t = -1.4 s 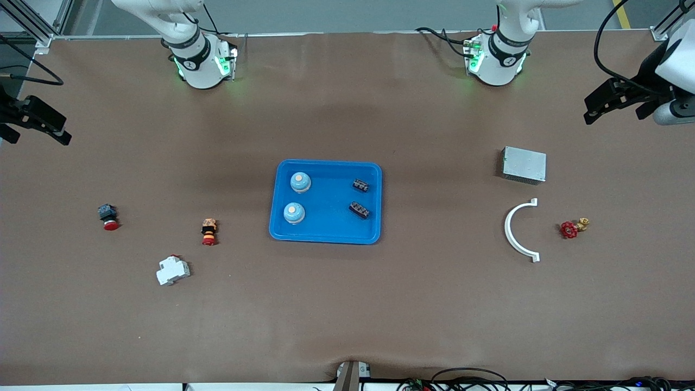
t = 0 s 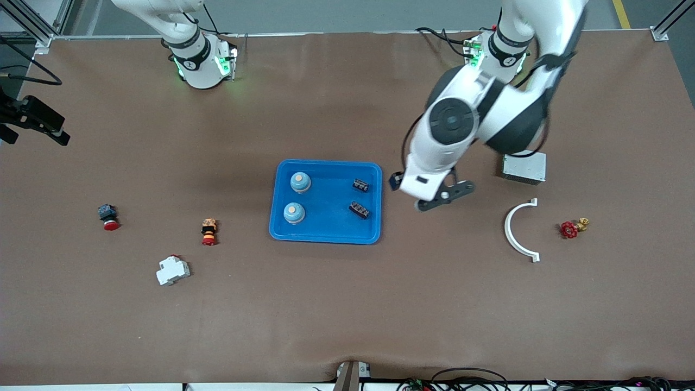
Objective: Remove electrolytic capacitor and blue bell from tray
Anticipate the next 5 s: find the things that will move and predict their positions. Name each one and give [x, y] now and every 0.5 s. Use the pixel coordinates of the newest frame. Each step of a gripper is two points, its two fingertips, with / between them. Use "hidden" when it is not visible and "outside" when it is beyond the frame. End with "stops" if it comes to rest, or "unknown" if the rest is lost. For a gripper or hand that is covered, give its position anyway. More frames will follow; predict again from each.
robot's left gripper: [402, 186]/[434, 173] [357, 200]/[380, 182] [350, 201]/[367, 184] [355, 197]/[369, 181] [358, 194]/[366, 185] [374, 198]/[381, 190] [443, 210]/[451, 202] [496, 217]/[505, 210] [524, 230]/[534, 224] [538, 236]/[550, 230] [521, 238]/[549, 224]
robot's right gripper: [19, 141]/[67, 142] [20, 141]/[68, 142] [66, 138]/[114, 134] [162, 124]/[207, 124] [235, 151]/[273, 150] [261, 169]/[295, 168] [273, 175]/[303, 174] [282, 178]/[311, 177] [284, 183]/[312, 183] [287, 182]/[314, 181] [288, 180]/[315, 179]

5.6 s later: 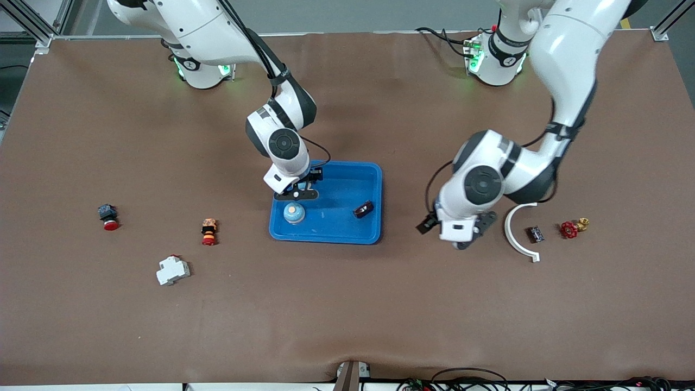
light blue bell: [300, 182] [300, 182] [283, 167] [212, 170] [161, 185] [150, 200] [155, 206] [164, 208] stops
dark electrolytic capacitor: [363, 209] [363, 209] [363, 209] [363, 209] [360, 211] [358, 212] [376, 214] [413, 216] [449, 217] [468, 220] [477, 224]
robot's left gripper: [426, 226]/[448, 205] [389, 235]/[398, 207] [363, 225]/[366, 197] [367, 226]/[369, 202] [362, 221]/[364, 200] [359, 215]/[361, 204] [361, 221]/[362, 212] [410, 221]/[413, 212] [450, 221]/[456, 214] [470, 219]/[477, 213] [477, 229]/[484, 223]
robot's right gripper: [291, 181]/[314, 180] [293, 180]/[311, 179] [268, 160]/[289, 159] [203, 163]/[225, 158] [147, 186]/[168, 178] [136, 204]/[156, 194] [147, 211]/[165, 201] [156, 212]/[173, 202] [157, 212]/[174, 202] [153, 215]/[177, 200] [150, 204]/[177, 189]

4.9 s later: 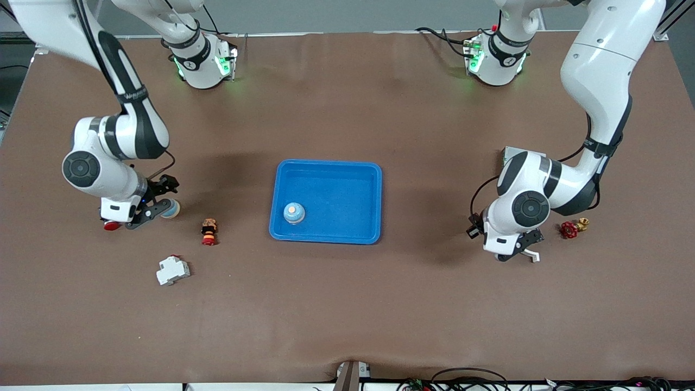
robot's left gripper: [477, 227]/[484, 222] [473, 237]/[492, 224] [479, 243]/[504, 225] [500, 233]/[532, 217] [531, 204]/[571, 192] [563, 176]/[608, 167] [566, 140]/[611, 135] [570, 120]/[616, 115] stops
robot's right gripper: [148, 207]/[174, 191] [186, 188]/[216, 183] [221, 193]/[251, 196] [262, 206]/[290, 209] [273, 213]/[301, 216] [276, 214]/[304, 216] [279, 212]/[307, 214] [282, 213]/[310, 214] stops

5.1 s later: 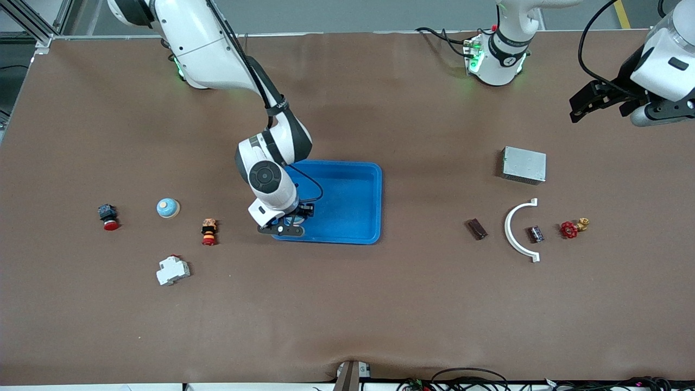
light blue bell: [293, 213] hidden hidden [149, 243] [133, 252] [137, 255] stops
robot's right gripper: [287, 214]/[306, 215] [269, 211]/[290, 212] [197, 233]/[220, 225] [128, 251]/[150, 237] [125, 260]/[143, 245] [127, 265]/[144, 249] [132, 263]/[147, 247] [129, 269]/[149, 248] [136, 264]/[158, 243] [161, 244]/[188, 233] [141, 208]/[171, 208]

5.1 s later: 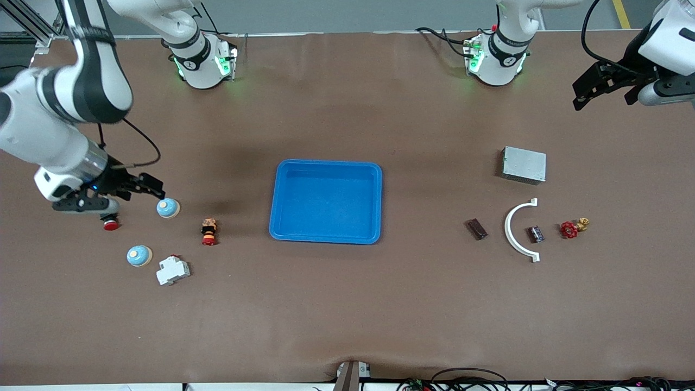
robot's left gripper: [577, 107]/[624, 102] [572, 106]/[620, 101] [571, 104]/[618, 100] [571, 104]/[618, 100] [570, 103]/[618, 98] [572, 101]/[620, 96] [572, 97]/[620, 93] [581, 95]/[630, 92] stops
robot's right gripper: [132, 198]/[163, 197] [100, 162]/[134, 159] [51, 130]/[93, 127] [66, 149]/[107, 147] [54, 151]/[94, 151] [59, 155]/[100, 155] [65, 156]/[106, 155] [71, 157]/[112, 156] [62, 157]/[103, 156] [46, 141]/[89, 140] [34, 139]/[79, 139]

